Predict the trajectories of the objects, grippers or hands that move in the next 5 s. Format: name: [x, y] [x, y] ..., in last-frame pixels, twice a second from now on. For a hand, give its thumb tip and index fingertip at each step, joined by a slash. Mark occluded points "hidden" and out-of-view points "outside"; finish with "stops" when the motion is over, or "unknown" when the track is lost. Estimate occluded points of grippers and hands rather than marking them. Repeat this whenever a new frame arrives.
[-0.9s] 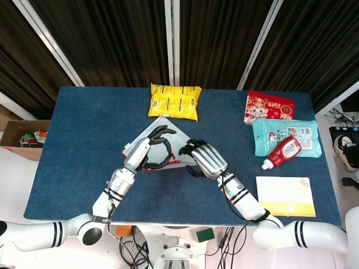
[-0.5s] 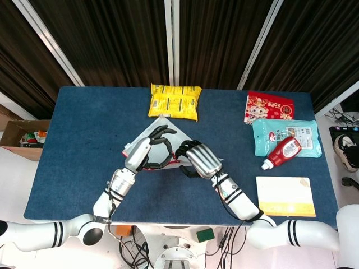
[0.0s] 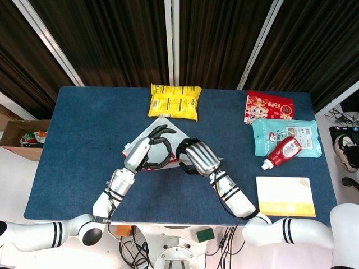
translucent mesh pouch with red zipper: [169, 147] [169, 147] [171, 146] [174, 146] [176, 146] [178, 146] [179, 146] [180, 147] [179, 154] [182, 161] [185, 165]
left robot hand: [171, 156]/[171, 152] [170, 158]/[169, 155] [167, 161]/[167, 159] [163, 165]/[162, 162] [155, 167]/[155, 164] [138, 162]/[137, 159] [125, 158]/[124, 155] [119, 155]/[118, 152] [112, 151]/[109, 136] [96, 155]/[90, 132] [72, 164]/[65, 138]
right robot hand: [180, 163]/[178, 158] [181, 163]/[179, 160] [185, 164]/[182, 160] [187, 162]/[186, 158] [191, 162]/[189, 158] [200, 164]/[197, 159] [206, 164]/[203, 159] [209, 165]/[206, 159] [200, 171]/[197, 167] [216, 185]/[205, 165] [249, 184]/[240, 150]

